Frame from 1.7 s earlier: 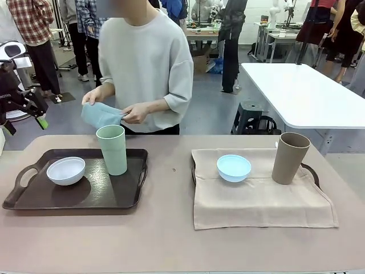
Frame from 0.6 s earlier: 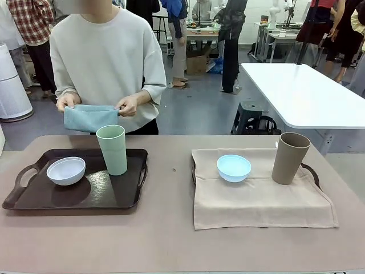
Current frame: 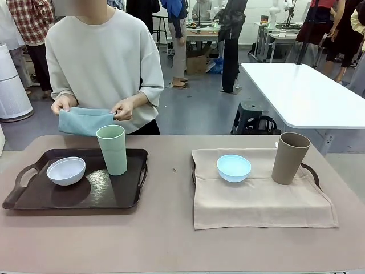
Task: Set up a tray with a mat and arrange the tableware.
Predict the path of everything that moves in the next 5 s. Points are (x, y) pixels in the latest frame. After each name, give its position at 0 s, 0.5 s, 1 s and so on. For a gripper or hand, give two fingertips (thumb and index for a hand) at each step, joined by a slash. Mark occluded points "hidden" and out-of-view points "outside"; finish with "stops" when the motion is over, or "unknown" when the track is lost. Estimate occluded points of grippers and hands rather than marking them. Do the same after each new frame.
teal cloth mat: (86, 122) (92, 120) (97, 118) (97, 116) (98, 115) (106, 114) (110, 111) (108, 110) (109, 113) (111, 115) (114, 120)
hand on the left: (67, 110)/(57, 113) (74, 108)/(65, 112) (82, 102)/(72, 106) (90, 94)/(80, 97) (96, 90)/(88, 92) (103, 88)/(100, 91) (105, 82)/(101, 89) (104, 82)/(99, 88) (105, 86)/(99, 91) (98, 87)/(93, 92) (81, 89)/(75, 92)
hand on the right: (112, 111)/(114, 116) (118, 110)/(120, 115) (124, 112)/(125, 118) (122, 111)/(121, 117) (115, 100)/(113, 107) (116, 96)/(112, 103) (114, 89)/(109, 96) (108, 85)/(105, 89) (107, 84)/(105, 90) (115, 87)/(113, 91) (132, 90)/(132, 95)
robot's left gripper: outside outside outside outside outside outside (12, 115)/outside (28, 125)/(1, 135) (25, 127)/outside (27, 127)/(0, 137) (31, 124)/(5, 134)
robot's right gripper: outside outside outside outside outside outside (343, 95)/(333, 86) (271, 106)/(262, 109) (241, 112)/(231, 113) (242, 112)/(232, 112) (203, 100)/(195, 110)

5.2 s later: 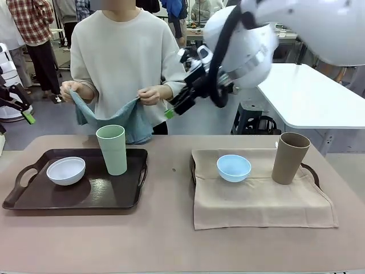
teal cloth mat: (115, 122) (109, 106) (101, 98) (103, 98) (111, 102) (115, 101) (114, 100) (105, 102) (103, 104) (103, 109) (108, 109)
hand on the left: (74, 90)/(68, 92) (63, 79)/(59, 86) (68, 54)/(65, 60) (85, 51)/(82, 56) (106, 64)/(100, 66) (101, 76)/(98, 79) (94, 76)/(92, 81) (91, 64)/(89, 71) (97, 68)/(92, 73) (102, 75)/(96, 79) (100, 77)/(98, 83)
hand on the right: (139, 92)/(140, 96) (156, 88)/(156, 92) (148, 107)/(147, 111) (132, 96)/(130, 101) (116, 72)/(113, 77) (121, 67)/(119, 72) (125, 67)/(124, 72) (125, 73)/(123, 77) (111, 74)/(109, 78) (105, 76)/(102, 81) (107, 78)/(103, 83)
robot's left gripper: (32, 124)/(6, 133) (30, 125)/(4, 135) (30, 125)/(4, 135) (30, 135)/(5, 137) (38, 148)/(14, 148) (47, 148)/(25, 150) (50, 150)/(28, 152) (51, 150)/(28, 152) (54, 152)/(32, 155) (56, 157)/(35, 160) (58, 162)/(37, 166)
robot's right gripper: (175, 104)/(169, 115) (151, 119)/(150, 128) (150, 119)/(149, 127) (145, 131)/(146, 142) (140, 138)/(139, 149) (130, 147)/(129, 160) (128, 144)/(126, 156) (123, 146)/(120, 158) (117, 147)/(114, 159) (113, 148)/(110, 160) (113, 149)/(110, 160)

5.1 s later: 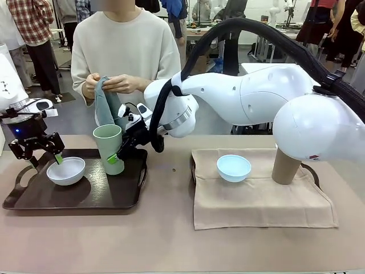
green cup: (109, 150) (109, 149) (108, 149) (108, 149) (108, 149) (105, 119) (97, 103) (92, 92) stops
white bowl: (66, 171) (66, 171) (66, 171) (67, 171) (66, 170) (42, 143) (27, 126) (23, 120) stops
teal cloth mat: (109, 109) (106, 110) (109, 107) (111, 112) (112, 112) (104, 111) (102, 95) (98, 104) (88, 143) (77, 177) (75, 187)
hand on the left: (99, 77)/(98, 83) (106, 77)/(100, 83) (102, 75)/(100, 81) (108, 81)/(105, 86) (106, 82)/(103, 87) (64, 74)/(62, 77) (46, 53)/(47, 60) (34, 63)/(30, 69) (11, 108)/(6, 114) (2, 159)/(1, 171) (20, 158)/(21, 169)
hand on the right: (107, 78)/(103, 83) (107, 80)/(103, 84) (108, 82)/(105, 86) (112, 83)/(109, 88) (112, 83)/(111, 88) (129, 87)/(126, 92) (156, 72)/(153, 77) (151, 81)/(149, 87) (141, 131)/(141, 138) (130, 179)/(132, 185) (146, 160)/(151, 167)
robot's left gripper: (59, 163)/(37, 167) (55, 168)/(44, 170) (51, 171)/(49, 171) (51, 172)/(50, 172) (50, 171)/(49, 171) (23, 143)/(22, 143) (1, 118)/outside (3, 121)/(2, 121) stops
robot's right gripper: (113, 149)/(110, 160) (109, 154)/(108, 158) (109, 153)/(108, 158) (111, 150)/(109, 159) (111, 149)/(109, 159) (106, 122)/(106, 132) (96, 98)/(95, 110) stops

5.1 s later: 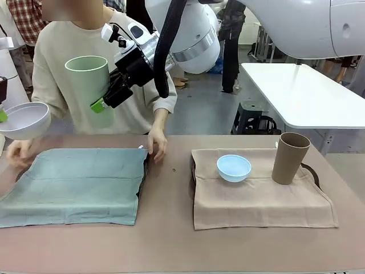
green cup: (91, 91) (91, 91) (91, 91) (91, 96) (94, 121) (96, 142) (96, 148) (103, 156) (106, 164) stops
white bowl: (23, 120) (23, 120) (23, 120) (25, 124) (35, 139) (43, 152) (46, 155) (52, 162) (60, 168) (65, 172) (66, 174)
hand on the left: (25, 155)/(26, 165) (47, 146)/(39, 150) (80, 140)/(78, 144) (107, 135)/(108, 140) outside outside (109, 128)/(110, 136) (113, 134)/(113, 140) (115, 138)/(115, 144) outside outside
hand on the right: (151, 152)/(156, 160) (148, 146)/(151, 149) (166, 140)/(169, 145) (180, 135)/(183, 141) (179, 135)/(181, 141) (177, 135)/(180, 141) outside outside outside outside outside
robot's left gripper: (3, 121)/(2, 121) (3, 121)/(2, 121) (3, 121)/(2, 121) (3, 121)/(2, 121) (11, 134)/(10, 134) (27, 153)/(26, 153) (29, 155)/(28, 155) (35, 161)/(34, 161) (44, 168)/(43, 168) (49, 170)/(48, 170) (60, 169)/(35, 169)
robot's right gripper: (96, 97)/(94, 109) (96, 97)/(94, 109) (96, 97)/(94, 109) (96, 97)/(94, 109) (100, 114)/(99, 126) (98, 148)/(98, 160) (98, 150)/(98, 163) (103, 158)/(104, 171) (105, 164)/(107, 178) stops

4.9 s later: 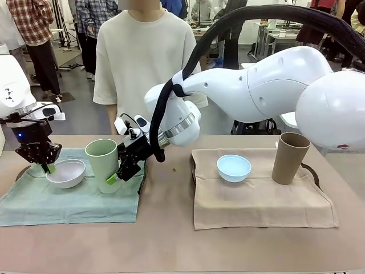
robot's left gripper: (58, 170)/(39, 170) (55, 172)/(41, 171) (54, 167)/(33, 167) (47, 143)/(23, 141) (65, 133)/(42, 127) (67, 131)/(42, 125) (66, 131)/(42, 125) (66, 131)/(42, 125) (63, 134)/(39, 130) (38, 118)/(15, 120) (29, 117)/(7, 119)
robot's right gripper: (105, 166)/(107, 181) (109, 166)/(110, 180) (129, 161)/(127, 173) (167, 151)/(153, 157) (208, 136)/(182, 138) (216, 136)/(186, 139) (214, 133)/(185, 136) (215, 134)/(185, 137) (273, 118)/(245, 117) (353, 127)/(326, 121) (364, 132)/(337, 124)

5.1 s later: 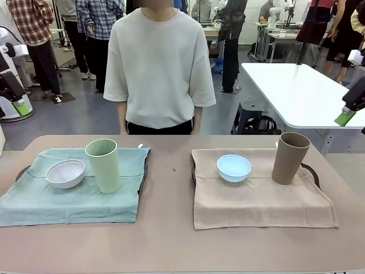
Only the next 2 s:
robot's left gripper: (25, 115)/(4, 118) outside outside stops
robot's right gripper: outside/(340, 125) outside outside stops

